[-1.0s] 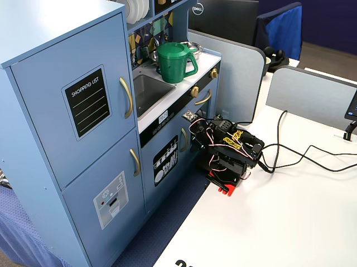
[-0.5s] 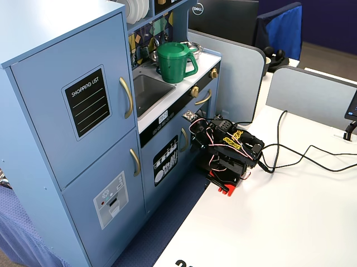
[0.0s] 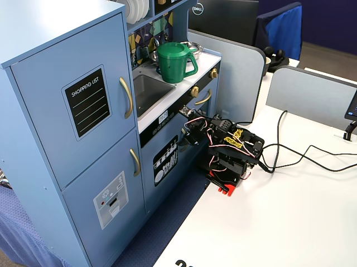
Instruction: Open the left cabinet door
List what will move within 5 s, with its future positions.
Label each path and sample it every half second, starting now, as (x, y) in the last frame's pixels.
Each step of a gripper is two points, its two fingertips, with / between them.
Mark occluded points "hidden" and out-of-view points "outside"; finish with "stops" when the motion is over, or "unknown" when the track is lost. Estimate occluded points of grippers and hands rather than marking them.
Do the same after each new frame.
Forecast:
blue cabinet door with shopping list: (82, 100) (82, 100) (82, 100) (82, 100) (83, 100) (87, 102) (91, 103) stops
black robot gripper: (176, 143)/(178, 146) (159, 124)/(160, 126) (154, 101)/(151, 110) (146, 102)/(144, 111) (134, 104)/(133, 114) (133, 110)/(134, 122) (132, 115)/(135, 130) (141, 111)/(142, 124) (151, 104)/(150, 115) (156, 99)/(153, 108) (141, 104)/(140, 115)

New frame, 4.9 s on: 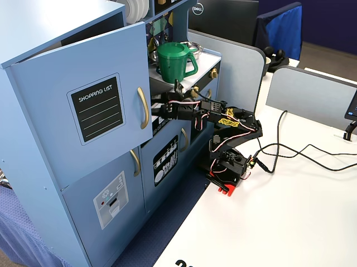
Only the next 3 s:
blue cabinet door with shopping list: (91, 102) (99, 109) (102, 116) stops
black robot gripper: (141, 102)/(139, 112) (143, 114)/(143, 126) (152, 129)/(152, 141) (150, 112)/(149, 122) (167, 125)/(167, 132) (184, 138)/(185, 142) (194, 146)/(196, 148)

